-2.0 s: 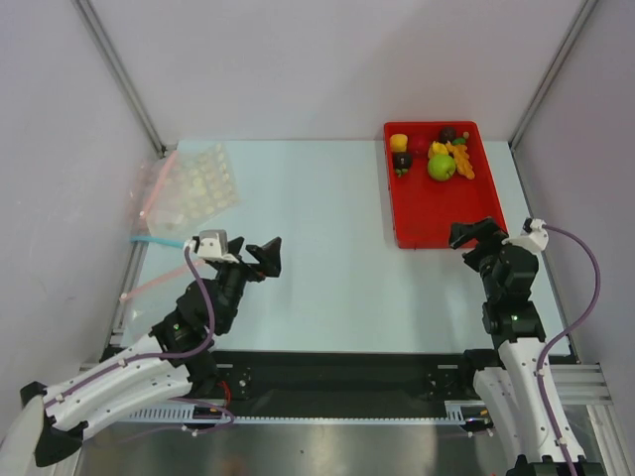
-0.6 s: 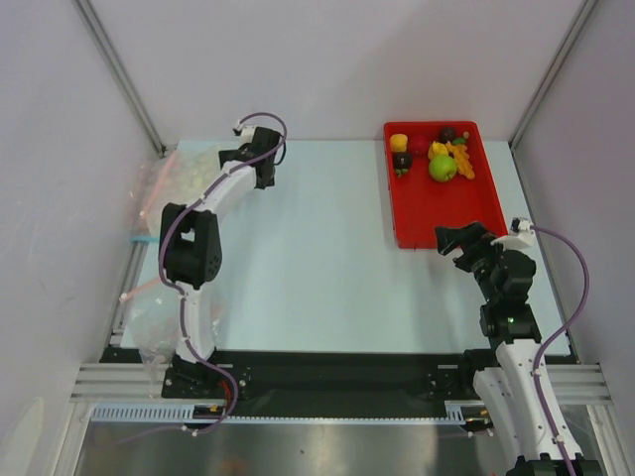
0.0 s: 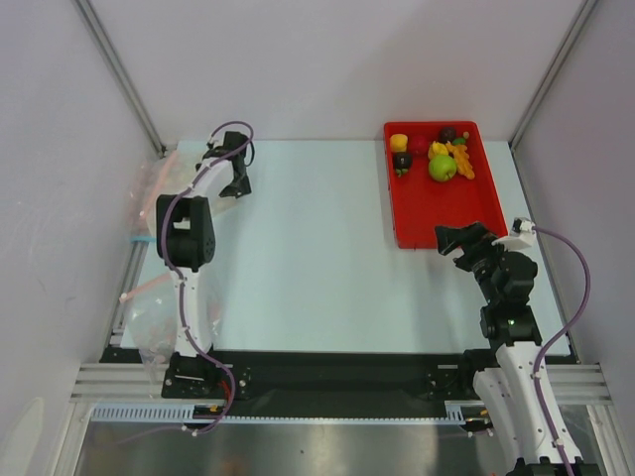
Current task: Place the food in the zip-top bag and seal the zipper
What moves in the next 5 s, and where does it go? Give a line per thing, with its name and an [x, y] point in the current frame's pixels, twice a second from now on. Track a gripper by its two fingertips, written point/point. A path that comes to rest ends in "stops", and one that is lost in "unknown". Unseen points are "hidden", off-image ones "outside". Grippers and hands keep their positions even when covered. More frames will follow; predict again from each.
clear zip-top bag with blue zipper: [190, 193] [189, 193] [182, 196] [188, 199] [211, 201] [237, 205] [265, 211] [287, 246] [289, 255] [313, 246] [357, 235]
clear bag with cream dots: [196, 188] [192, 190] [184, 194] [190, 199] [217, 202] [241, 206] [261, 214] [280, 250] [282, 262] [289, 275] [288, 295]
clear bag with cream dots: [192, 188] [189, 189] [182, 193] [190, 197] [216, 198] stops
robot's left gripper: [209, 201]/[237, 197] [228, 202]/[230, 202] [213, 194]/[213, 194] [191, 152]/[191, 152] [202, 167]/[202, 167] [224, 173]/[224, 173] [244, 185]/[244, 185] [260, 218]/[260, 218] [266, 232]/[268, 232] [253, 233]/[281, 231] [272, 249]/[300, 245]
robot's right gripper: [438, 226]/[460, 239] [438, 226]/[460, 239] [438, 226]/[460, 239] [436, 227]/[458, 238] [426, 228]/[447, 237] [416, 231]/[437, 237] [364, 258]/[381, 248] [327, 288]/[345, 263] [337, 269]/[337, 269] [353, 251]/[353, 251] [380, 235]/[380, 235]

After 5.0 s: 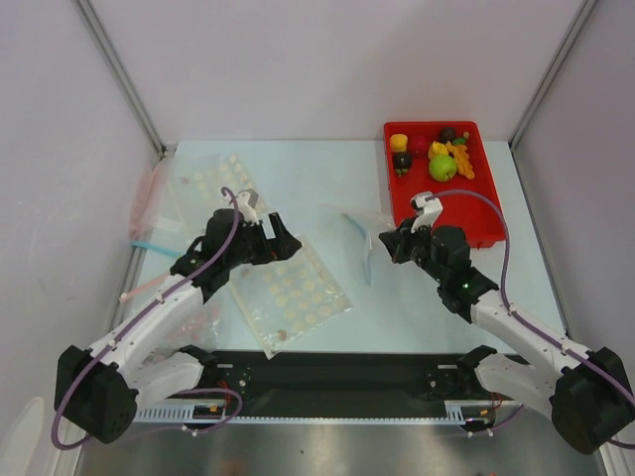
clear zip-top bag with blue zipper: [357, 235] [382, 220] [389, 220] [390, 220] [384, 223] [364, 239] [357, 245] [356, 244] [355, 244] [345, 259] [332, 267]
clear bag with cream dots: [288, 295] [288, 295] [281, 285] [257, 282] [250, 282] stops
clear bag with pink zipper: [175, 311] [175, 311] [175, 311] [163, 314] stops
robot's left gripper: [272, 249]/[300, 245] [289, 276]/[319, 281] [280, 269]/[309, 267] [222, 259]/[249, 244] [243, 256]/[274, 250] [283, 249]/[311, 257] [316, 258]/[339, 284] [327, 265]/[349, 296] [344, 278]/[345, 279] [352, 260]/[352, 260] [324, 256]/[324, 256]
robot's right gripper: [380, 235]/[380, 235] [399, 233]/[399, 233] [406, 233]/[406, 233] [407, 233]/[407, 233] [402, 235]/[402, 235] [366, 256]/[366, 256] [372, 253]/[372, 253] [372, 251]/[372, 251] [367, 258]/[369, 255] [367, 264]/[383, 244] [337, 297]/[352, 270]

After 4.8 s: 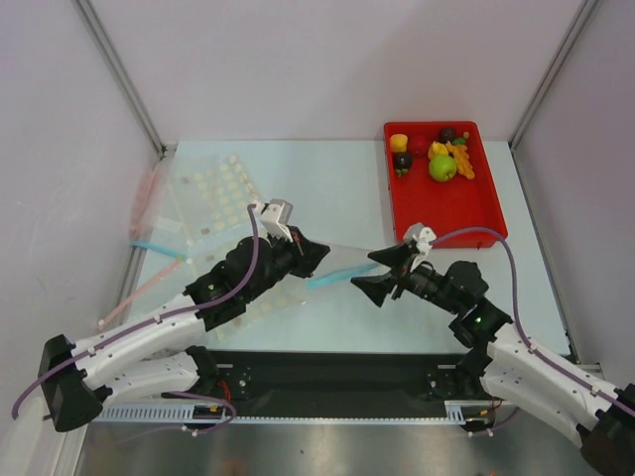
clear zip-top bag with blue zipper: [334, 265] [327, 272] [323, 274] [323, 271] [322, 269] [337, 261] [337, 252] [339, 246] [340, 246] [338, 250] [336, 250]
robot's left gripper: [329, 248]/[329, 248] [324, 263]/[324, 263] [323, 268]/[323, 268] [318, 268]/[328, 268] [298, 253]/[326, 257] [319, 257]/[347, 275] [314, 247]/[346, 261] [306, 249]/[338, 261] [324, 247]/[350, 265] [330, 256]/[351, 271] [345, 259]/[347, 261]
robot's right gripper: [353, 279]/[368, 255] [325, 297]/[342, 269] [325, 296]/[343, 270] [340, 274]/[340, 274] [353, 253]/[353, 253] [369, 245]/[369, 245] [368, 246]/[368, 246] [375, 241]/[375, 241] [368, 247]/[368, 247] [365, 250]/[365, 250] [362, 253]/[362, 253]

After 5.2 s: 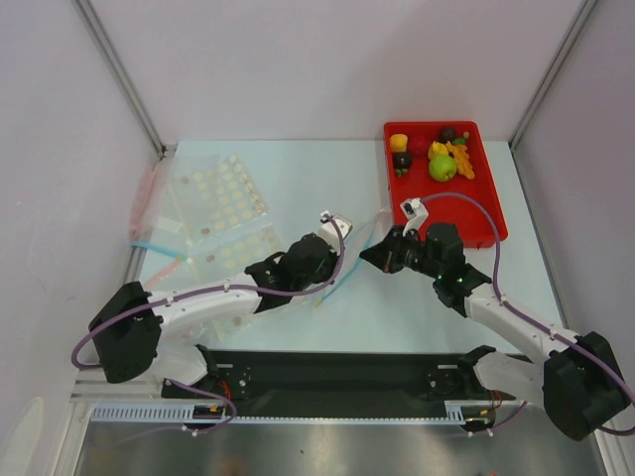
clear zip-top bag with blue zipper: [335, 250] [335, 239] [336, 241] [334, 237] [328, 229] [324, 235] [319, 240] [319, 252] [319, 262] [316, 264] [316, 268]
robot's left gripper: [339, 257]/[339, 257] [322, 251]/[322, 251] [328, 255]/[328, 255] [318, 248]/[318, 248] [300, 244]/[300, 244] [300, 244]/[300, 244] [314, 243]/[314, 243] [315, 259]/[315, 259] [336, 259]/[336, 259] [328, 263]/[340, 268] [332, 275]/[332, 275]
robot's right gripper: [362, 254]/[362, 254] [359, 254]/[368, 253] [347, 257]/[359, 254] [346, 259]/[357, 258] [369, 249]/[376, 250] [354, 255]/[358, 255] [345, 259]/[350, 259] [359, 254]/[365, 255] [357, 258]/[357, 258] [350, 255]/[350, 255] [348, 256]/[348, 256]

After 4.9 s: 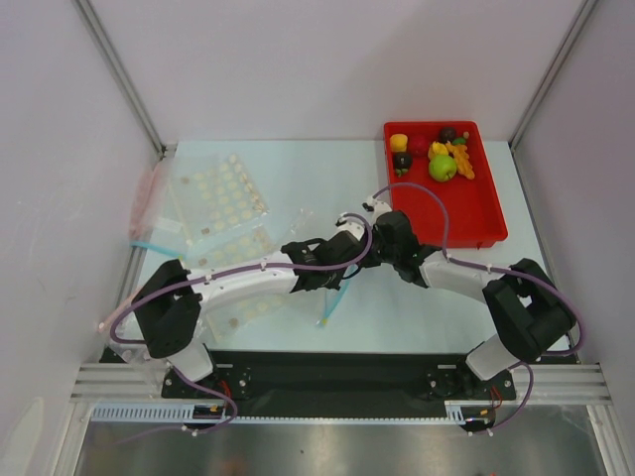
clear zip-top bag with blue zipper: [316, 264] [316, 283] [311, 267] [313, 263] [313, 260] [315, 251] [311, 257] stops
robot's left gripper: [330, 274]/[333, 275] [341, 275]/[341, 275] [328, 259]/[328, 259] [334, 261]/[334, 261] [329, 259]/[329, 259] [324, 257]/[324, 257] [325, 260]/[325, 260] [321, 253]/[321, 253] stops
robot's right gripper: [348, 256]/[348, 256] [337, 258]/[347, 256] [330, 259]/[347, 256] [323, 264]/[341, 259] [341, 258]/[346, 257] [350, 255]/[369, 256] [344, 248]/[369, 246] [379, 219]/[406, 224] [434, 159]/[460, 178] [435, 147]/[465, 157] [427, 168]/[456, 173]

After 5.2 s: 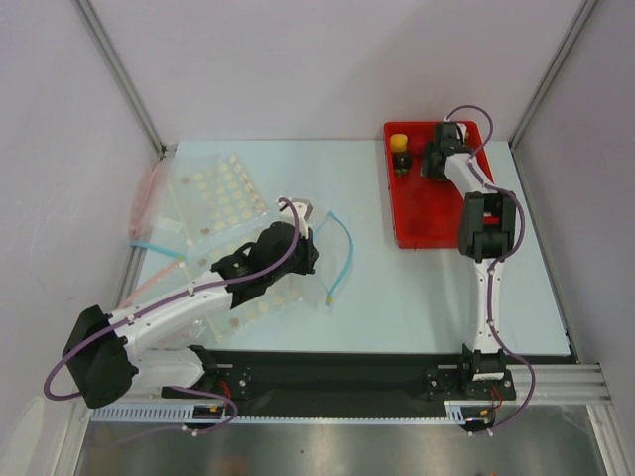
clear zip-top bag with blue zipper: [310, 254] [311, 256] [310, 258] [310, 260] [308, 259] [307, 259] [306, 260] [303, 259] [298, 257] stops
green apple: [442, 168] hidden hidden [384, 196] [346, 232] [332, 243] [329, 247] [325, 248] [323, 249] stops
robot's left gripper: [318, 253]/[318, 253] [319, 255]/[319, 255] [320, 259]/[320, 259] [319, 259]/[319, 259] [317, 256]/[317, 256] [318, 251]/[318, 251] [319, 253]/[319, 253] [316, 252]/[316, 252] [311, 249]/[311, 249] [309, 247]/[309, 247] [300, 249]/[300, 249]
robot's right gripper: [432, 175]/[458, 179] [433, 184]/[459, 188] [416, 178]/[445, 181] [377, 200]/[408, 198] [332, 252]/[358, 239] [317, 264]/[341, 248] [316, 266]/[339, 249] [313, 273]/[337, 250] [315, 278]/[337, 256] [318, 275]/[338, 255] [315, 270]/[338, 249]

